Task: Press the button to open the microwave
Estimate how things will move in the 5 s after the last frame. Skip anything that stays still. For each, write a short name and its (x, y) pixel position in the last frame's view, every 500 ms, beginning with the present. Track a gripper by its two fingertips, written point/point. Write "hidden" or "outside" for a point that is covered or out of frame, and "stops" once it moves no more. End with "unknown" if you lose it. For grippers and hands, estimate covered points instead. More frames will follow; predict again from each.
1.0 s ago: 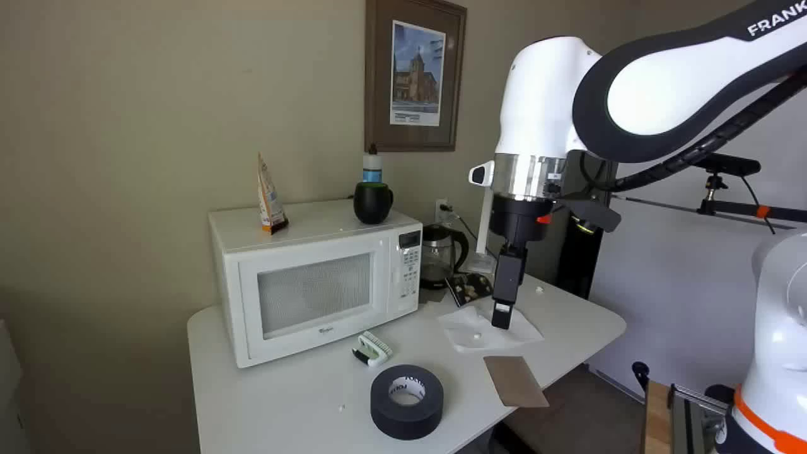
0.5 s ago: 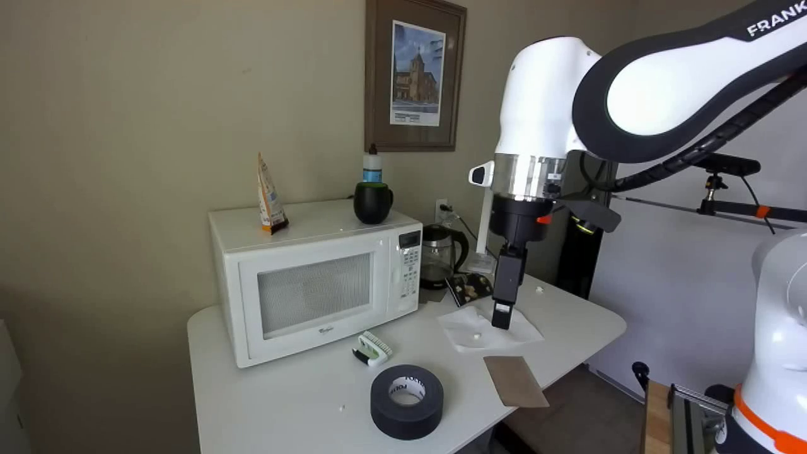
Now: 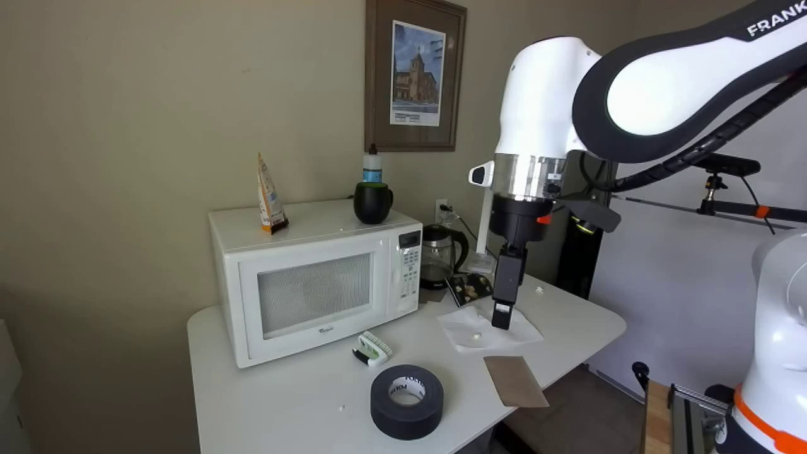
gripper: (507, 300)/(501, 326) (460, 265)/(439, 280) (471, 264)/(446, 276) (481, 281)/(457, 293) (484, 285)/(460, 295) (484, 284)/(460, 294) (480, 279)/(456, 287) (474, 302)/(464, 305) (441, 332)/(441, 332) (425, 323)/(425, 323) (424, 312)/(423, 312)

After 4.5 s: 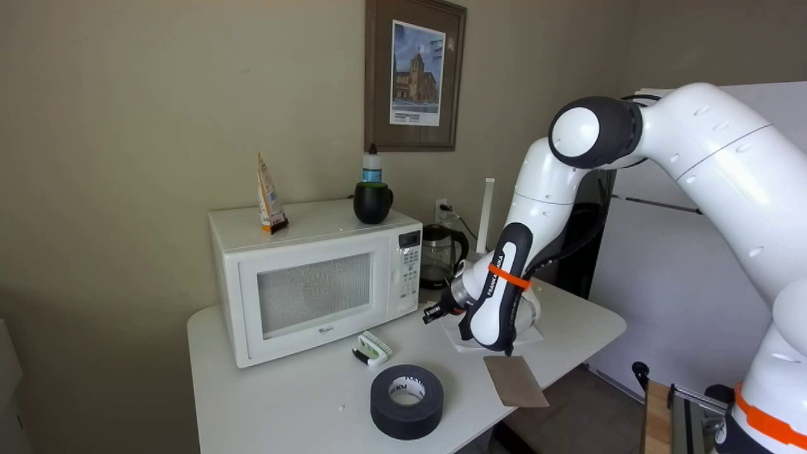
gripper: (425, 322)/(425, 322) (423, 312)/(423, 312) (419, 308)/(419, 308) (415, 307)/(415, 307) (407, 305)/(407, 305) (407, 309)/(407, 309) (407, 309)/(407, 309) (406, 308)/(405, 308) (406, 310)/(406, 310) (415, 312)/(415, 312) (434, 317)/(433, 317)

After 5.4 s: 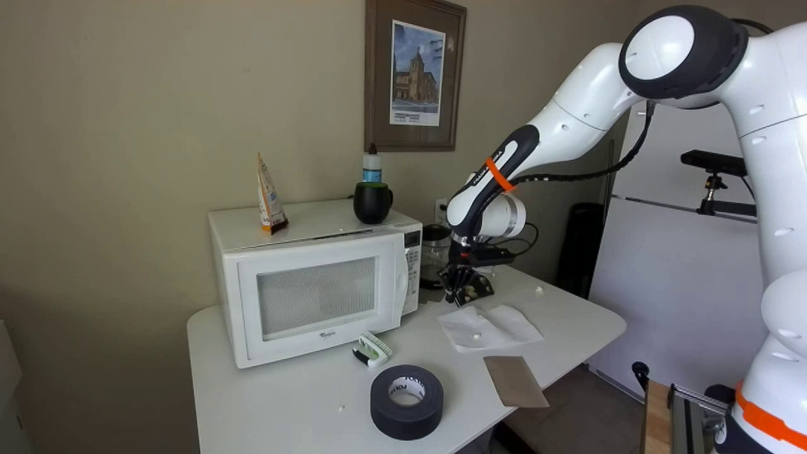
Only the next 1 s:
gripper: (450, 303)/(450, 303) (456, 276)/(455, 276) (465, 248)/(456, 249)

